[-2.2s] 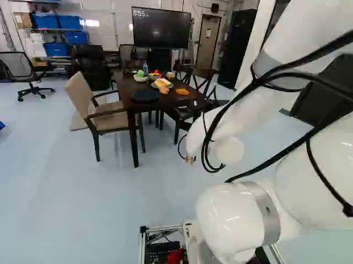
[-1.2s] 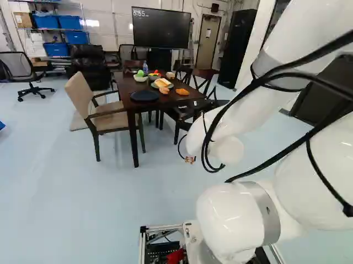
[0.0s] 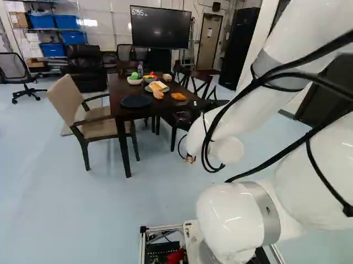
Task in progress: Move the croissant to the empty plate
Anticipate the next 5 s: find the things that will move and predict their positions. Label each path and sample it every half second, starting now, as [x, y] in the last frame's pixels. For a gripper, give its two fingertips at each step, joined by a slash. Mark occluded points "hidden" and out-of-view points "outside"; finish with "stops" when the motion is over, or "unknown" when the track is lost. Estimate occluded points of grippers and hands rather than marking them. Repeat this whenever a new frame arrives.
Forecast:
golden croissant: [178, 96] [173, 101] [187, 107] [201, 113] [204, 118] [205, 122] hidden hidden [205, 122] stops
robot's right gripper: [182, 121]/[206, 121] [182, 121]/[206, 121] [182, 121]/[206, 121] [182, 121]/[206, 121] [182, 121]/[206, 121] [182, 121]/[206, 121] [185, 116]/[208, 117] [187, 113]/[209, 113] [188, 112]/[210, 113] [190, 113]/[212, 114] [194, 113]/[215, 111]

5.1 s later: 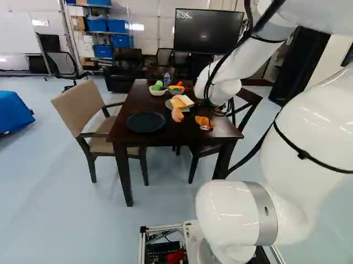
robot's right gripper: [194, 114]/[216, 110] [194, 114]/[215, 109] [193, 112]/[214, 109] [193, 117]/[213, 113] [197, 120]/[216, 117] [200, 118]/[219, 115] [199, 120]/[217, 117] [198, 122]/[215, 119] [198, 122]/[215, 119] [200, 123]/[212, 121] [201, 124]/[211, 122]

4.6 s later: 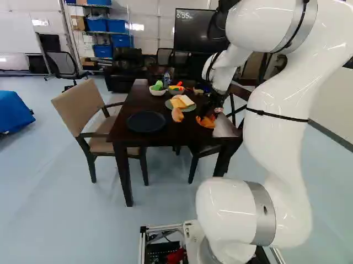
golden croissant: [205, 122] [206, 122] [203, 119] [201, 117] [195, 114] [184, 110] [176, 108] [168, 108] [159, 111] [152, 116] [150, 120]
robot's right gripper: [201, 124]/[212, 122] [201, 124]/[211, 122] [202, 124]/[210, 122] [198, 119]/[207, 117] [189, 115]/[199, 113] [179, 111]/[188, 110] [171, 110]/[180, 108] [164, 110]/[173, 107] [155, 114]/[164, 111] [147, 119]/[156, 115] [147, 123]/[156, 119]

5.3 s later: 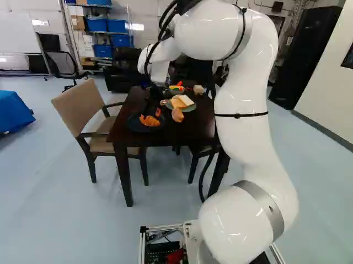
robot's right gripper: [146, 123]/[157, 117] [144, 121]/[159, 114] [144, 116]/[160, 109] [144, 112]/[161, 105] [144, 110]/[161, 103] [146, 110]/[163, 104] [149, 111]/[166, 104] [153, 113]/[171, 106] [160, 115]/[179, 108] [167, 116]/[187, 110] [173, 118]/[194, 114]

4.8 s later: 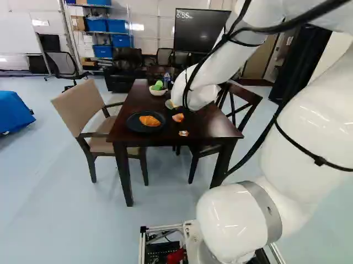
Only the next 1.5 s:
robot's right gripper: [171, 117]/[192, 112] [176, 118]/[198, 115] [179, 120]/[202, 118] [181, 121]/[205, 120]

